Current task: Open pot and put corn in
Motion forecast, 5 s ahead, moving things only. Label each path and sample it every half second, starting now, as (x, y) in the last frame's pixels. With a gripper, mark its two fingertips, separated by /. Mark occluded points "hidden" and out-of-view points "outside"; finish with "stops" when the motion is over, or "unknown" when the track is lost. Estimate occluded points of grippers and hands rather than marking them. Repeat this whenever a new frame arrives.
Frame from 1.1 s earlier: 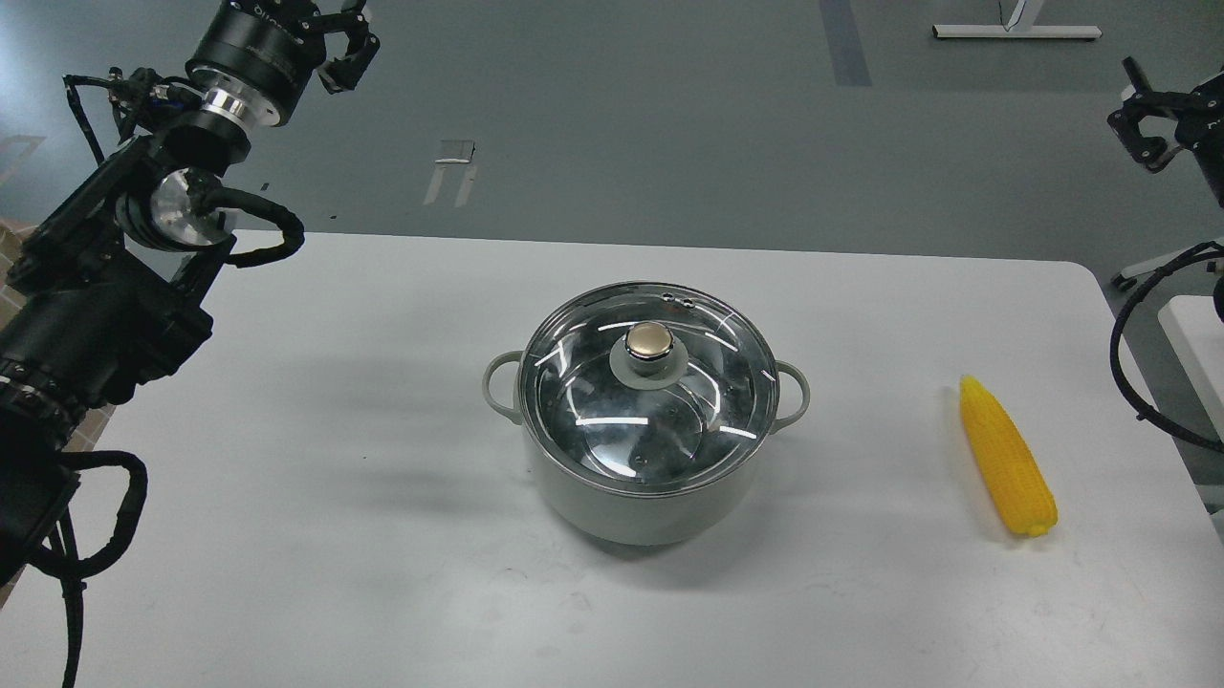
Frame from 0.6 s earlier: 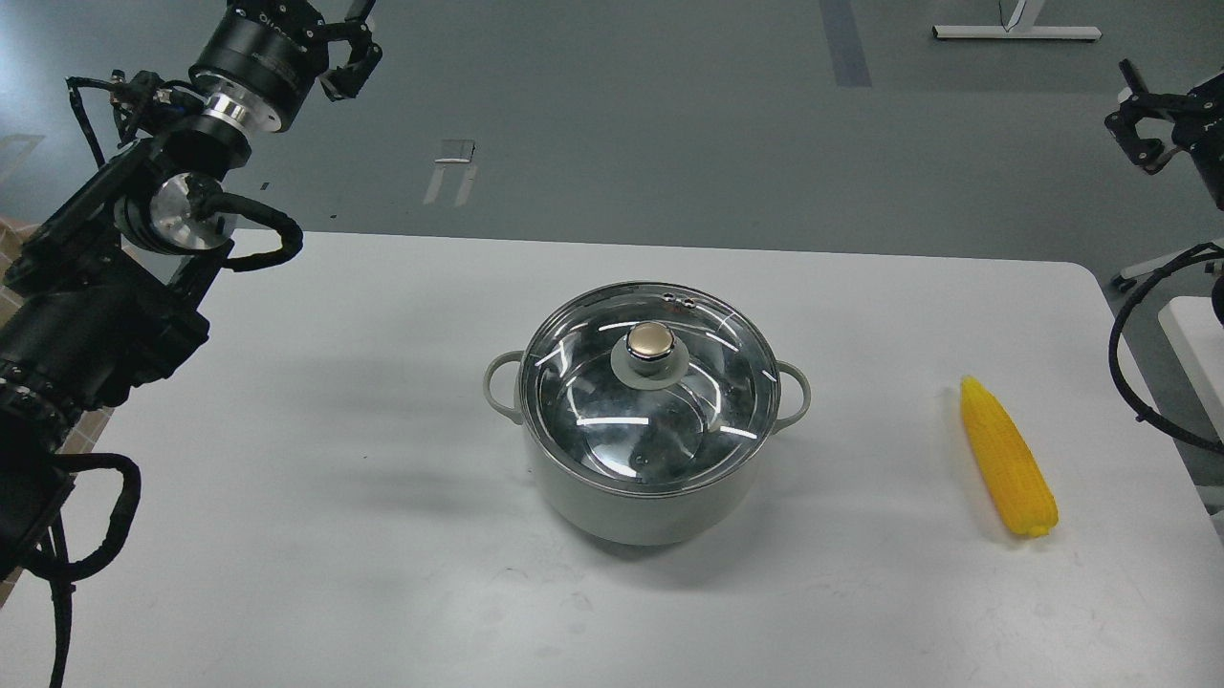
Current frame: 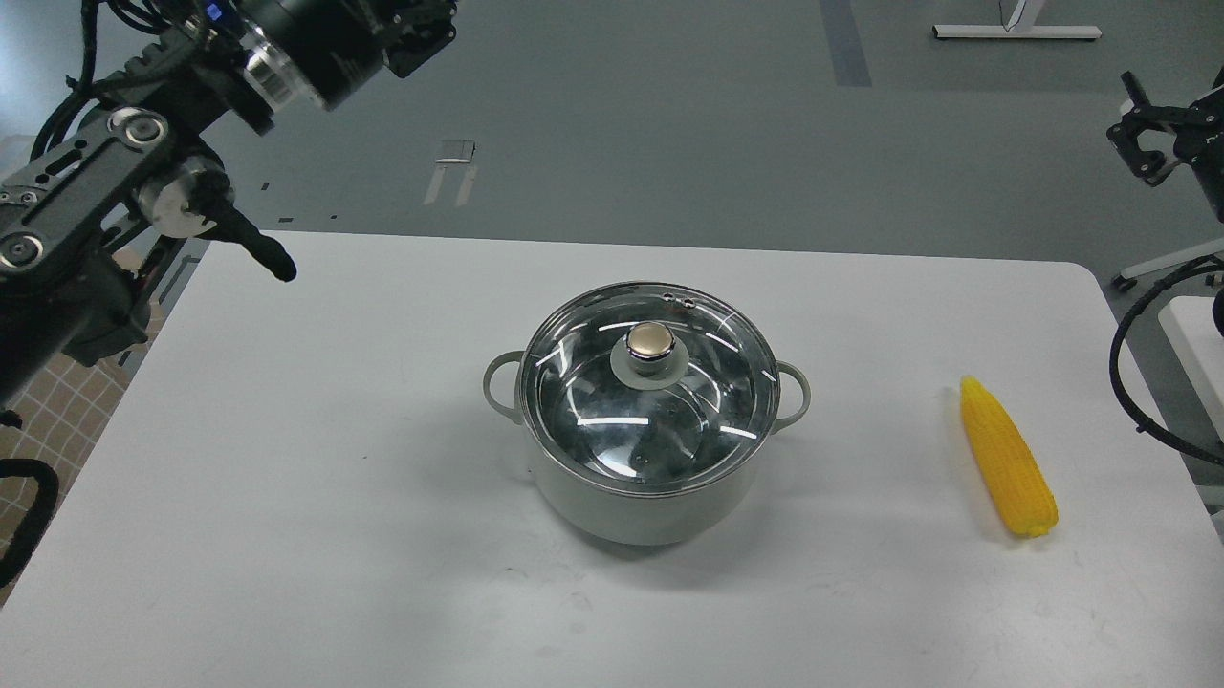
glass pot lid with brass knob: (648, 386) (648, 386) (648, 386) (648, 386) (649, 386) (649, 385) (650, 384) (568, 343) (401, 297) (309, 347) (304, 416)
robot's left gripper: outside (731, 204)/(676, 147) (723, 354)/(690, 289) (714, 347)/(678, 287) (675, 354)/(638, 300) (680, 356)/(649, 310) (674, 357)/(650, 323) (649, 296)/(624, 260) (421, 251)/(391, 227) (313, 317)/(280, 301) (313, 379)/(276, 366)
robot's right gripper: outside/(1139, 67) outside/(1150, 71) outside/(1157, 71) outside/(1172, 73) outside/(1167, 70) outside/(1159, 71) outside/(1157, 74) outside/(1158, 75) outside/(1156, 79) stops

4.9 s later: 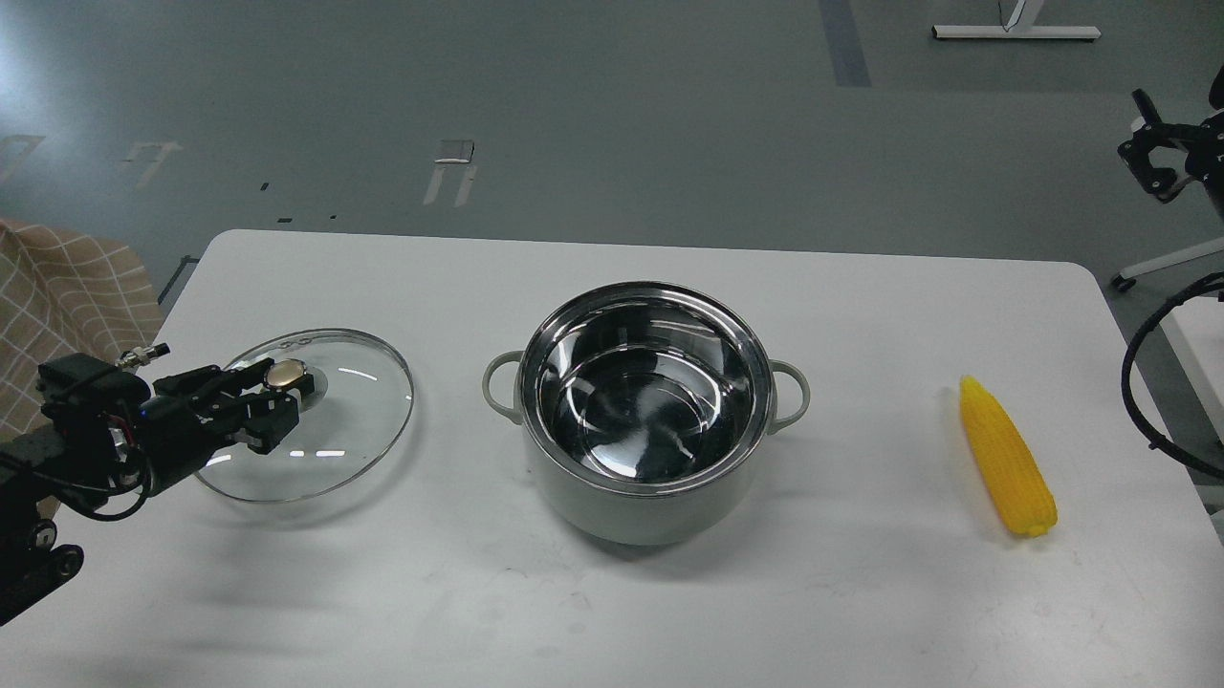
yellow corn cob: (1008, 459) (1008, 459) (1008, 459) (1008, 459) (1008, 459) (1009, 441) (952, 386) (761, 330) (670, 345) (640, 399) (641, 417)
robot's left gripper: (312, 376)/(277, 363) (316, 391)/(272, 374) (257, 87)/(219, 106) outside outside outside outside outside stops
robot's right gripper: outside/(1150, 85) outside/(1147, 89) outside/(1205, 133) (1111, 159)/(1156, 211) (978, 396)/(1050, 397) (991, 456)/(1020, 457) (988, 325)/(1001, 325) (762, 279)/(771, 280) (643, 354)/(666, 349) (614, 379)/(674, 364) (617, 276)/(681, 276)

